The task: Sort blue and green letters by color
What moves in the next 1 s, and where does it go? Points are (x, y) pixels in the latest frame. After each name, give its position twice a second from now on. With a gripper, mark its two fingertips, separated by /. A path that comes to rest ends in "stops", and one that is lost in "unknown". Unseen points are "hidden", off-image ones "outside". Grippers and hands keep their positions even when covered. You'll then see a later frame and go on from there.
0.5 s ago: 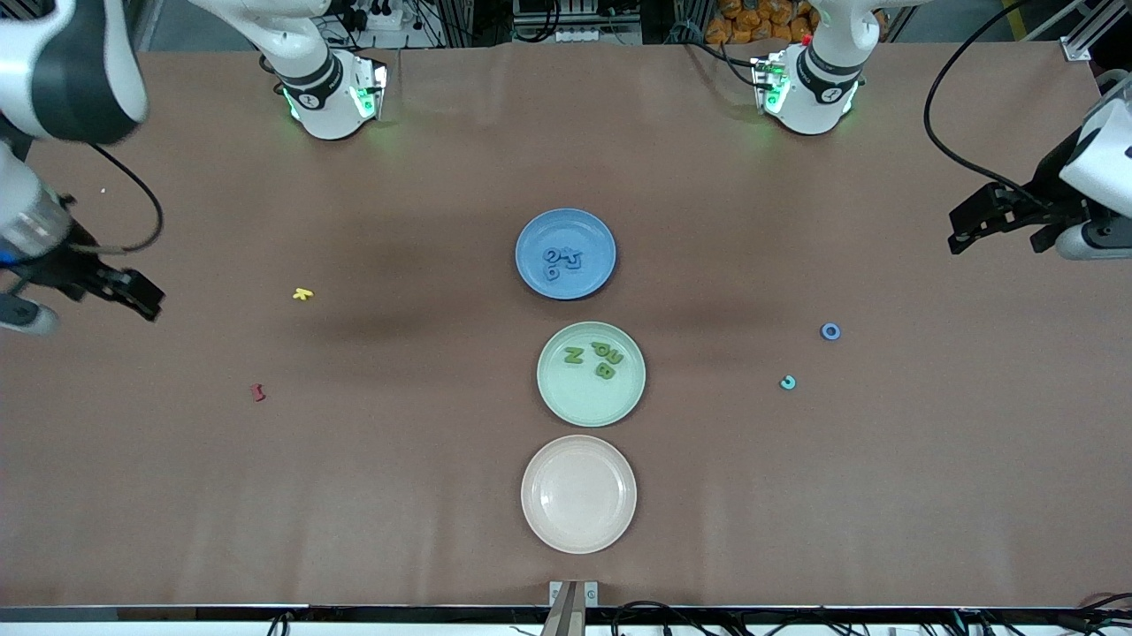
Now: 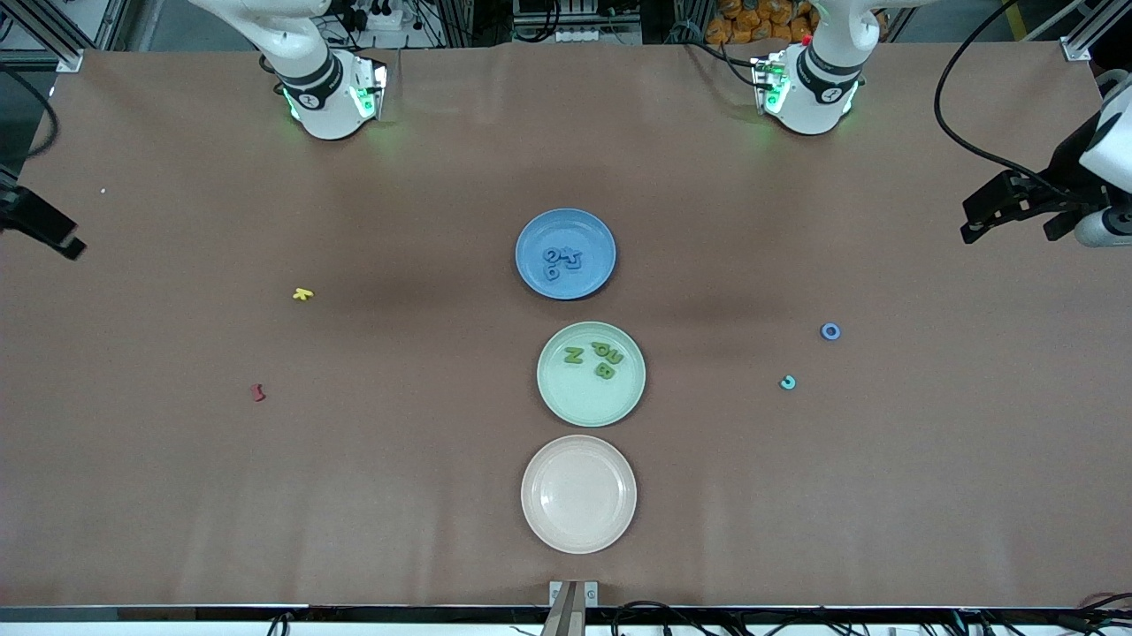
robot's left gripper: (966, 239)/(1042, 235) (980, 238)/(1057, 235) (987, 236)/(1066, 234)
robot's right gripper: (13, 233)/(82, 255) outside/(49, 226) (21, 216)/(91, 233)

